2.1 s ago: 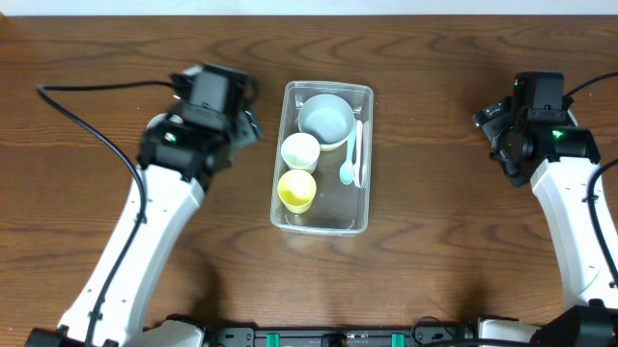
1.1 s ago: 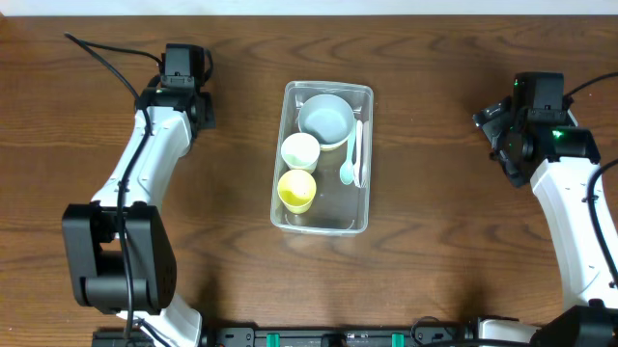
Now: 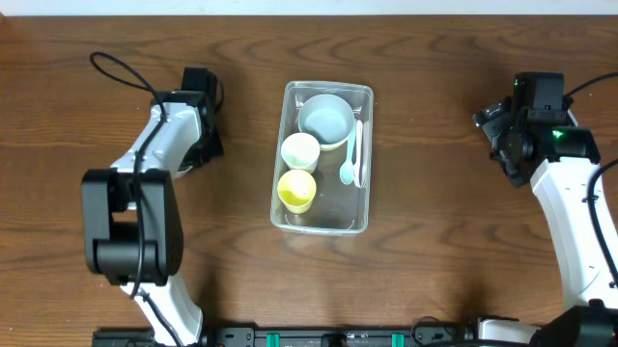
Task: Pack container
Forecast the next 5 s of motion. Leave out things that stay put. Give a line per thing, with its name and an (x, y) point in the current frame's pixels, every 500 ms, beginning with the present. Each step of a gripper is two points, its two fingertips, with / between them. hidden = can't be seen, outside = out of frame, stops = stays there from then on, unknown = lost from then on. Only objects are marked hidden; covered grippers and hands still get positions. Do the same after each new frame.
grey-blue cup: (179, 160) hidden hidden hidden hidden hidden hidden hidden hidden (326, 187) (326, 186)
yellow cup: (296, 191) (296, 191) (296, 191) (296, 191) (296, 191) (295, 193) (293, 196) (291, 200) (289, 203) (290, 196) (290, 196)
robot's left gripper: (192, 158)/(193, 158) (244, 142)/(245, 141) (335, 178)/(336, 178) (348, 182)/(349, 183) (348, 184)/(349, 184) (346, 188)/(348, 189) (343, 187)/(350, 190) (342, 193)/(343, 194) (335, 195)/(344, 199) (328, 188)/(355, 200) (331, 145)/(367, 162)

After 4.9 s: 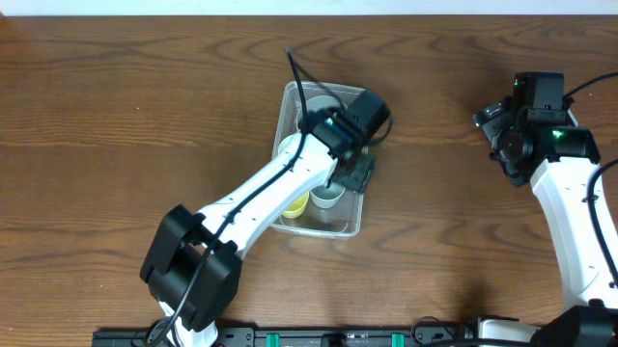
robot's left gripper: (330, 160)/(361, 174) (256, 123)/(312, 130) (95, 193)/(170, 182) (23, 319)/(101, 311) (57, 237)/(127, 218) (162, 172)/(221, 179) (176, 185)/(229, 192) (176, 192)/(226, 196) stops
robot's right gripper: (487, 114)/(513, 158) (487, 114)/(513, 158) (488, 114)/(513, 158) (487, 114)/(513, 158) (487, 114)/(513, 158) (487, 115)/(513, 158) (487, 115)/(513, 158) (487, 115)/(513, 158) (487, 115)/(513, 158) (488, 114)/(513, 158) (506, 111)/(545, 156)

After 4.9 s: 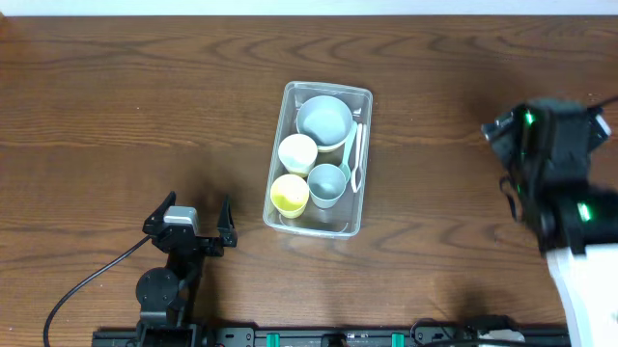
robot's right gripper: (499, 106)/(534, 151) (541, 147)/(584, 188) (491, 166)/(543, 181) (461, 182)/(514, 188) (445, 191)/(500, 188) stops

